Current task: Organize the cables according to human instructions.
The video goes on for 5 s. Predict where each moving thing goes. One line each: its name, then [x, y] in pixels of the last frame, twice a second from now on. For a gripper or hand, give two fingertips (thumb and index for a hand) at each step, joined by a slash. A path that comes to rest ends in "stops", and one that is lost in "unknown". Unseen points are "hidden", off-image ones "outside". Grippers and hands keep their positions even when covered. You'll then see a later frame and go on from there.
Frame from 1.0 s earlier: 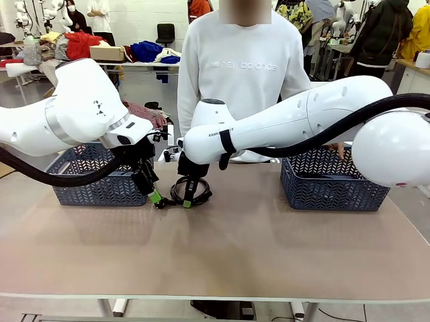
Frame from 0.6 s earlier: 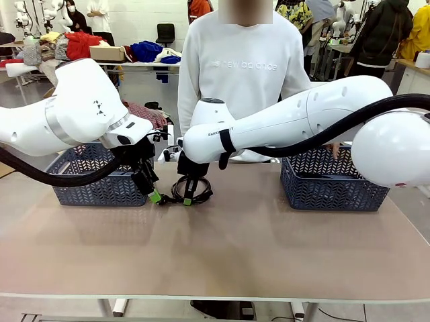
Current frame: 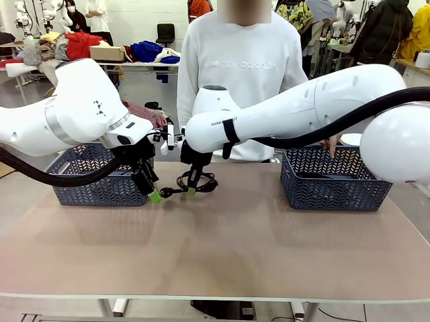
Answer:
coiled black power cable: [193, 184] [213, 167] [236, 158] [267, 149] [303, 145] [323, 143] [333, 145] [332, 152] [328, 175] [327, 180] [327, 180]
hand on the right: [325, 148]/[332, 158] [304, 138]/[314, 148] [289, 148]/[298, 154] outside outside outside outside outside outside outside outside
robot's right gripper: [194, 190]/[192, 192] [213, 173]/[212, 176] [238, 162]/[238, 164] [270, 153]/[270, 156] [304, 149]/[304, 152] [324, 146]/[324, 149] [334, 149]/[334, 151] [333, 152]/[333, 155] [333, 147]/[331, 158] stops

